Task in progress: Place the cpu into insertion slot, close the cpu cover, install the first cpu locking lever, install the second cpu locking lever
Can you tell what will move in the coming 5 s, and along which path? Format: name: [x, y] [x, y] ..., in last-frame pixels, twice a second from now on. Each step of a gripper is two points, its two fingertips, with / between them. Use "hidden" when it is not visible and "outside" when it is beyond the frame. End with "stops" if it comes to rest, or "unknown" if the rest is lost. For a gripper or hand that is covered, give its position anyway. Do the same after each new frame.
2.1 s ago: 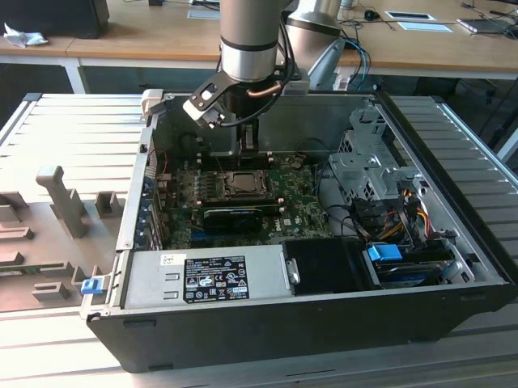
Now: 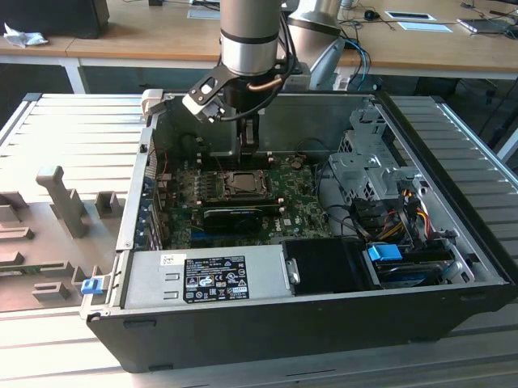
gripper: [246, 163]/[246, 162] [246, 159]/[246, 159] [247, 154]/[247, 154] [247, 150]/[247, 149] stops

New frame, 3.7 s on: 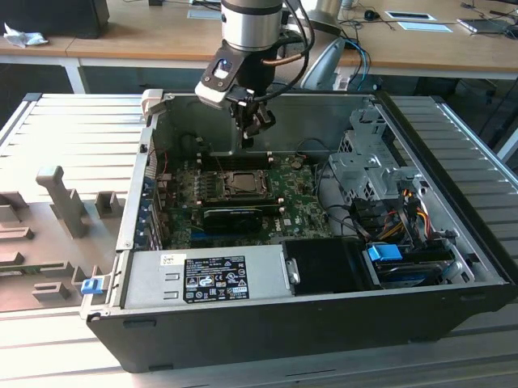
gripper: [246, 148]/[246, 147] [245, 148]/[245, 148] [245, 149]/[244, 149] [244, 150]/[244, 150] [243, 151]/[243, 151] [243, 152]/[243, 152] [246, 153]/[246, 153] [246, 154]/[246, 154] [246, 155]/[245, 155] [238, 157]/[238, 157] [226, 159]/[226, 159]

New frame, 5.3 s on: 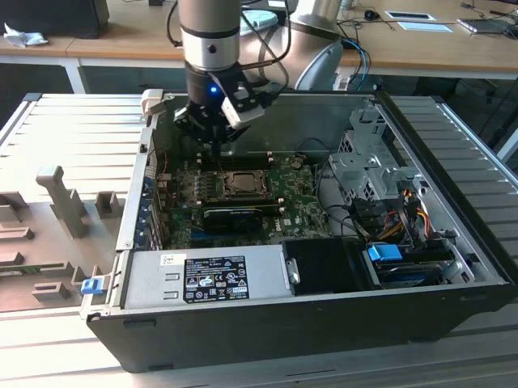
first metal cpu locking lever: [219, 164] [219, 164] [219, 164] [219, 164] [223, 161] [230, 162] [240, 164] stops
gripper: [216, 159]/[216, 159] [209, 159]/[209, 159] [205, 158]/[205, 158] [206, 152]/[206, 152] [217, 152]/[217, 152] [238, 154]/[237, 154] [241, 155]/[241, 155] [243, 160]/[243, 160] [244, 160]/[244, 160] [247, 162]/[247, 162] [250, 165]/[249, 165]

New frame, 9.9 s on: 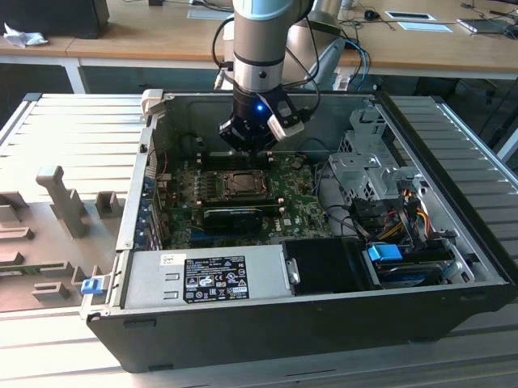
gripper: [252, 165]/[251, 165] [252, 166]/[251, 166] [252, 168]/[252, 168] [252, 169]/[252, 169] [253, 164]/[253, 164] [254, 166]/[253, 166] [254, 168]/[253, 168] [254, 170]/[254, 170] [254, 170]/[254, 170] [255, 175]/[255, 175] [256, 179]/[255, 179]

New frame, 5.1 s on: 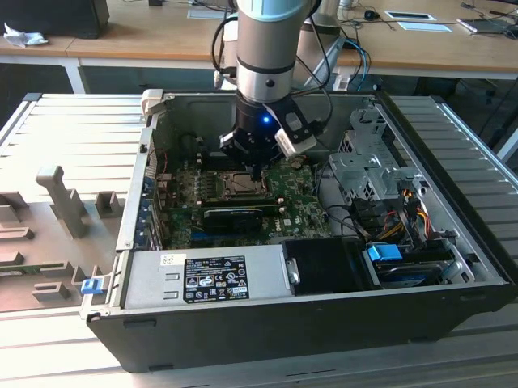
gripper: [256, 179]/[255, 179] [256, 182]/[255, 182] [250, 188]/[250, 188] [236, 190]/[236, 190] [231, 196]/[230, 196] [228, 195]/[228, 195] [227, 196]/[227, 196] [226, 196]/[225, 196] stops

